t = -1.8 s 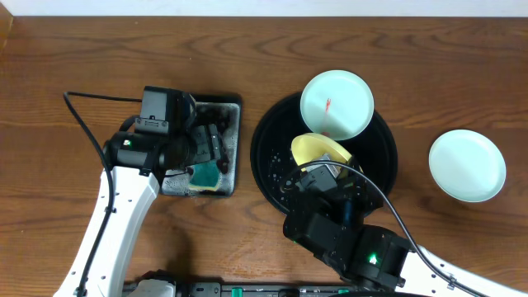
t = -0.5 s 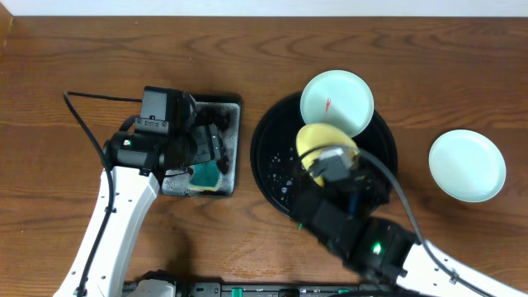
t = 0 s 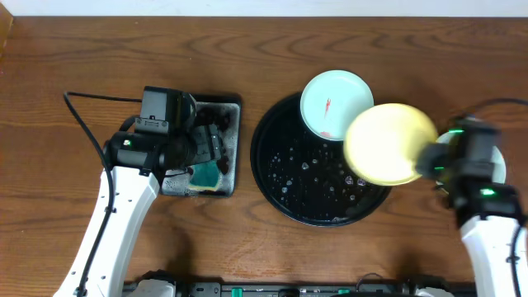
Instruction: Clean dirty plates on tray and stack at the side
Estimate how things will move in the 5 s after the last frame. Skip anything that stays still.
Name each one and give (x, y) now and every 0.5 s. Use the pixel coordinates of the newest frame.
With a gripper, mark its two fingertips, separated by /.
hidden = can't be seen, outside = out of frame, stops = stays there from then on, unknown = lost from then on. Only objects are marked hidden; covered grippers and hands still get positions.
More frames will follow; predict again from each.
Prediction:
yellow plate: (391, 144) (437, 157) (468, 165) stops
light green plate: (337, 105) (337, 105) (337, 105) (337, 105) (337, 105) (335, 129) (332, 158) (325, 165) stops
robot's left gripper: (188, 147)/(221, 141) (188, 147)/(221, 141) (188, 147)/(221, 141) (188, 147)/(221, 141) (188, 147)/(222, 141) (188, 147)/(222, 141) (188, 147)/(222, 141) (188, 147)/(222, 141) (192, 155)/(223, 149) (203, 169)/(213, 167) (199, 168)/(207, 166)
robot's right gripper: (431, 153)/(431, 153) (503, 183)/(503, 183) (482, 137)/(490, 152) (359, 107)/(380, 106) (367, 105)/(379, 106) (368, 111)/(368, 111) (370, 155)/(370, 155) (355, 167)/(362, 168) (350, 157)/(363, 154) (350, 163)/(362, 160) (352, 163)/(363, 161)

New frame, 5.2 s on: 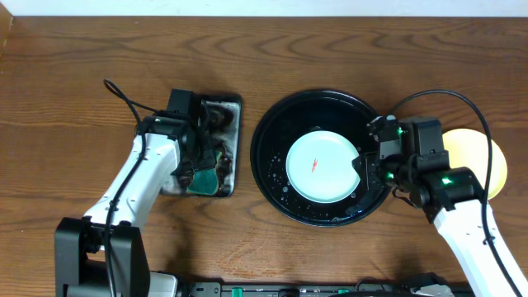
green and yellow sponge: (205, 172) (205, 171) (210, 152) (276, 148) (316, 157) (324, 164) (326, 165) (321, 163) (320, 163) (326, 167) (314, 167)
robot's left gripper: (194, 163)/(209, 160) (204, 172)/(206, 172) (210, 145)/(212, 145) (277, 144)/(279, 144) (318, 153)/(320, 153) (326, 166)/(328, 166) (336, 165)/(337, 165) (300, 162)/(302, 163) (311, 158)/(312, 158) (340, 176)/(342, 177) (294, 165)/(296, 166)
robot's right gripper: (354, 164)/(366, 162) (352, 171)/(363, 170) (351, 171)/(360, 171) (350, 171)/(358, 171) (366, 167)/(371, 168) (360, 167)/(361, 167) (360, 167)/(360, 167) (359, 169)/(359, 169) stops

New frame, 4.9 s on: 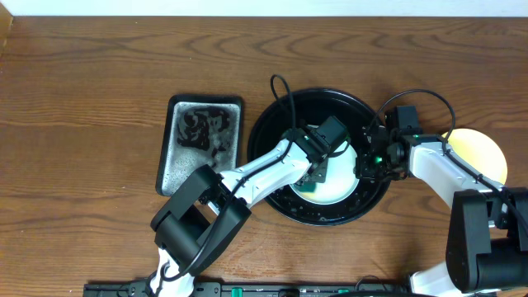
light green plate: (323, 168) (321, 167) (321, 167) (321, 169) (320, 168) (321, 169) (321, 169) (321, 169) (328, 167) (335, 156) (335, 154)
green and yellow sponge: (313, 169) (319, 160) (334, 169) (315, 167) (294, 143) (238, 145) (210, 163) stops
robot's left gripper: (301, 170)/(303, 170) (301, 157)/(303, 157) (341, 173)/(343, 173) (301, 171)/(303, 171) (283, 143)/(285, 143) (226, 131)/(228, 131) (202, 151)/(209, 150) (202, 151)/(224, 148) (196, 149)/(228, 145) stops
robot's right gripper: (356, 171)/(356, 171) (354, 171)/(354, 171) (355, 171)/(355, 171) (355, 171)/(355, 171) (355, 170)/(355, 170) (367, 167)/(367, 167) (361, 163)/(366, 163) (353, 166)/(353, 166) (364, 159)/(364, 159) (372, 147)/(372, 147) (362, 148)/(362, 148)

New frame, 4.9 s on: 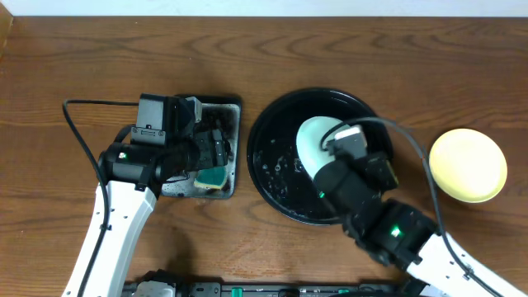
light green plate: (334, 154) (337, 153) (340, 152) (343, 151) (341, 152) (349, 156) (344, 163) (337, 168) (335, 168) (342, 158) (337, 152)
robot's right gripper: (365, 147)/(365, 147) (361, 150)/(361, 150) (364, 149)/(364, 149) (364, 149)/(364, 149) (361, 150)/(361, 150) (379, 143)/(379, 143) (372, 154)/(372, 154) (376, 157)/(376, 157) (368, 165)/(368, 165) (379, 154)/(379, 154) (367, 145)/(367, 145)

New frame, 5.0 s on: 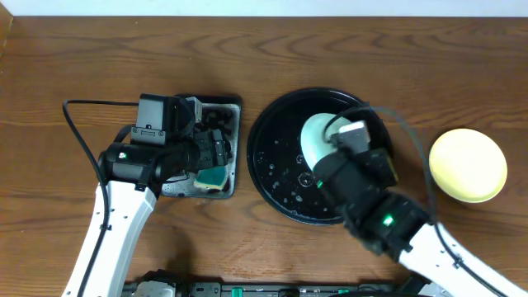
light green plate: (337, 152) (339, 148) (340, 144) (337, 146) (342, 150) (387, 156) (433, 161) (469, 165) stops
robot's right gripper: (367, 145)/(367, 145) (364, 147)/(364, 147) (366, 145)/(366, 145) (361, 143)/(361, 143) (392, 142)/(392, 142) (494, 175)/(494, 175) (492, 162)/(498, 180) (386, 140)/(408, 136) (347, 170)/(375, 149) (352, 180)/(386, 145) (363, 191)/(406, 168)

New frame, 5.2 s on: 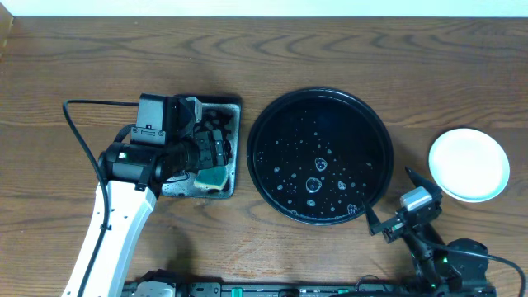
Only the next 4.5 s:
robot's left gripper: (197, 149)/(229, 145) (197, 149)/(229, 145) (197, 149)/(229, 145) (196, 149)/(229, 145) (156, 147)/(193, 145) (151, 167)/(187, 167) (157, 166)/(191, 166) stops

